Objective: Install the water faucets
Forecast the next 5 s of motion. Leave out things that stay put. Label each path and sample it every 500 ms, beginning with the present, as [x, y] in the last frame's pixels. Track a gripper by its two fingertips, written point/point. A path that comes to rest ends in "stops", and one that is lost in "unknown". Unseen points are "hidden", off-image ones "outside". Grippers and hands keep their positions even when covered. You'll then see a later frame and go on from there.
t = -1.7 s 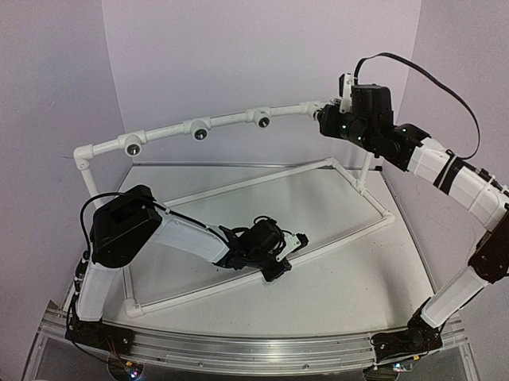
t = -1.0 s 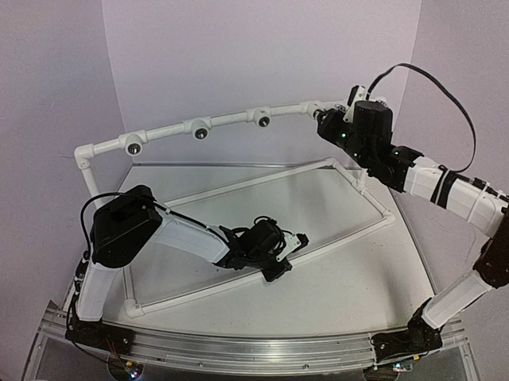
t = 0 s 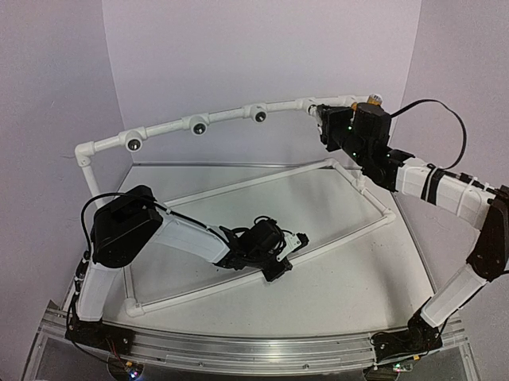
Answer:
white faucet with chrome knob: [325, 119] [327, 121] [330, 124] [336, 130] [337, 138] [335, 128] [329, 128] [329, 131] [332, 128] [327, 132] [326, 130]
right gripper: [321, 109]/[321, 121] [324, 109]/[323, 122] [327, 111]/[326, 125] [332, 116]/[332, 130] [327, 130]/[334, 134] [323, 132]/[331, 125] [323, 134]/[327, 123] [327, 136]/[324, 124] [330, 133]/[325, 121] [325, 137]/[321, 125] [324, 135]/[321, 123]

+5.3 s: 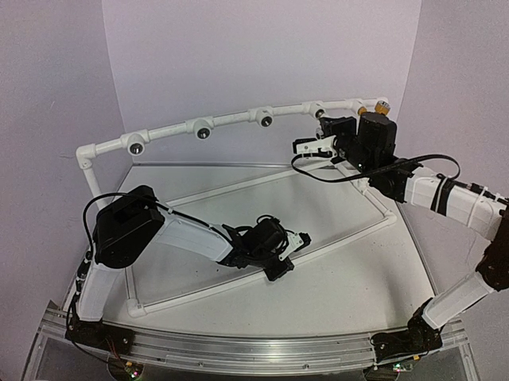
white faucet with chrome knob: [327, 128] [325, 127] [324, 125] [322, 122] [322, 121] [323, 119] [323, 118] [325, 117] stops
right gripper: [324, 132]/[321, 120] [323, 131]/[320, 119] [321, 129]/[319, 116] [320, 127]/[319, 114] [319, 125]/[320, 113] [319, 124]/[321, 111] [318, 122]/[322, 110] [318, 120]/[324, 110] [319, 117]/[328, 110] stops

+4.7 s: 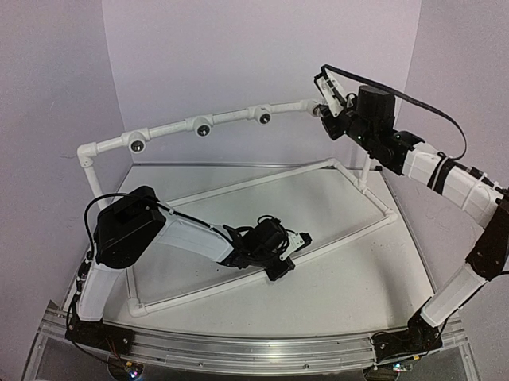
white faucet with chrome knob: [328, 116] [328, 117] [328, 118] [329, 118] [330, 118] [332, 120] [335, 121] [343, 138] [345, 176] [330, 208] [317, 213]
white PVC pipe frame: [234, 197] [234, 197] [234, 197] [234, 197] [234, 197] [234, 197] [234, 198] [226, 201] [218, 203] stops
left gripper: [283, 273]/[278, 264] [283, 273]/[278, 264] [283, 273]/[278, 264] [283, 273]/[278, 264] [283, 273]/[278, 264] [283, 273]/[278, 264] [283, 273]/[278, 264] [274, 279]/[270, 269] [259, 281]/[255, 272] [273, 245]/[271, 239] [293, 219]/[291, 215]
right gripper: [321, 115]/[331, 110] [321, 114]/[331, 112] [321, 113]/[332, 114] [323, 111]/[331, 116] [324, 110]/[331, 119] [326, 110]/[331, 121] [329, 112]/[335, 121] [333, 133]/[340, 134] [333, 174]/[338, 170] [317, 207]/[320, 202] [301, 211]/[303, 207]

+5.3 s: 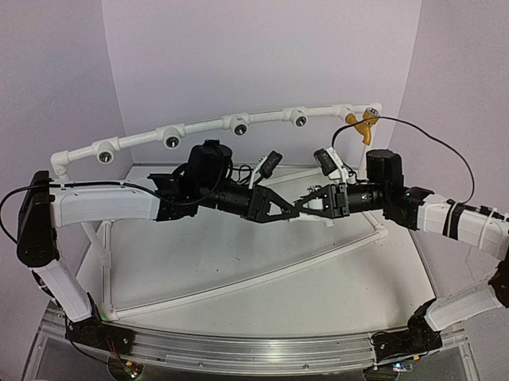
white faucet with chrome knob: [313, 210] [304, 205] [299, 203] [317, 190] [337, 176] [340, 164] [332, 152] [324, 148] [315, 144] [309, 140] [303, 136]
left gripper: [299, 215]/[297, 212] [289, 212]/[288, 208] [286, 210]/[284, 206] [279, 220]/[277, 216] [271, 229]/[269, 225] [271, 251]/[268, 245] [275, 279]/[270, 270] stops
right gripper: [294, 207]/[297, 203] [298, 202]/[300, 197] [292, 214]/[295, 206] [309, 201]/[314, 195] [329, 187]/[336, 182] [333, 172]/[341, 167] [327, 158]/[336, 150] [323, 153]/[328, 143] [318, 149]/[319, 135] [313, 145]/[313, 130] [307, 141]/[307, 127]

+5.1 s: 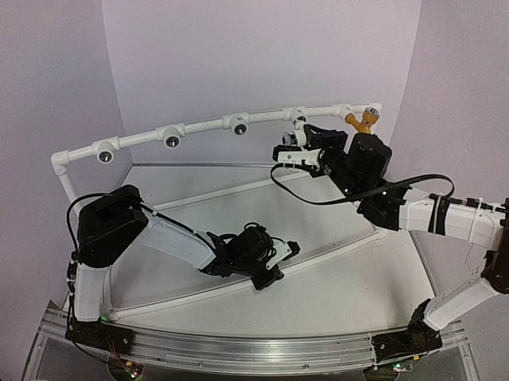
white faucet with chrome knob: [302, 136] [303, 135] [302, 133] [301, 132] [301, 130] [302, 129] [303, 127] [304, 126] [305, 125] [307, 123] [309, 121]
right gripper: [306, 141]/[306, 126] [307, 139]/[307, 125] [305, 138]/[306, 124] [304, 137]/[306, 123] [304, 135]/[307, 122] [303, 134]/[308, 121] [302, 133]/[309, 121] [302, 132]/[310, 121] [302, 131]/[311, 121] [302, 129]/[312, 121] [301, 127]/[313, 121]

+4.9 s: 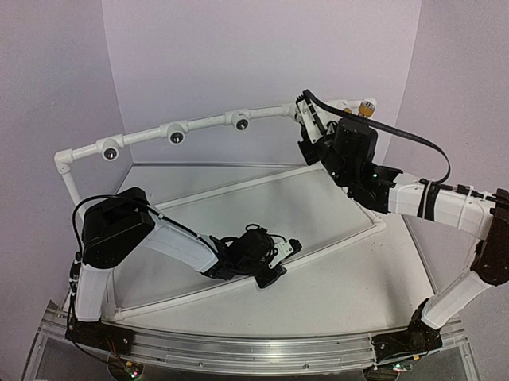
white faucet with chrome knob: [309, 121] [310, 121] [312, 120] [314, 120] [314, 121] [313, 121] [313, 122] [313, 122] [313, 122] [314, 128] [317, 152]
right gripper: [301, 127]/[313, 121] [302, 125]/[314, 122] [302, 122]/[315, 123] [302, 121]/[315, 124] [303, 119]/[314, 126] [303, 118]/[312, 126] [304, 117]/[310, 127] [306, 116]/[309, 127] [308, 114]/[308, 128] [306, 114]/[308, 134] [301, 115]/[312, 158]

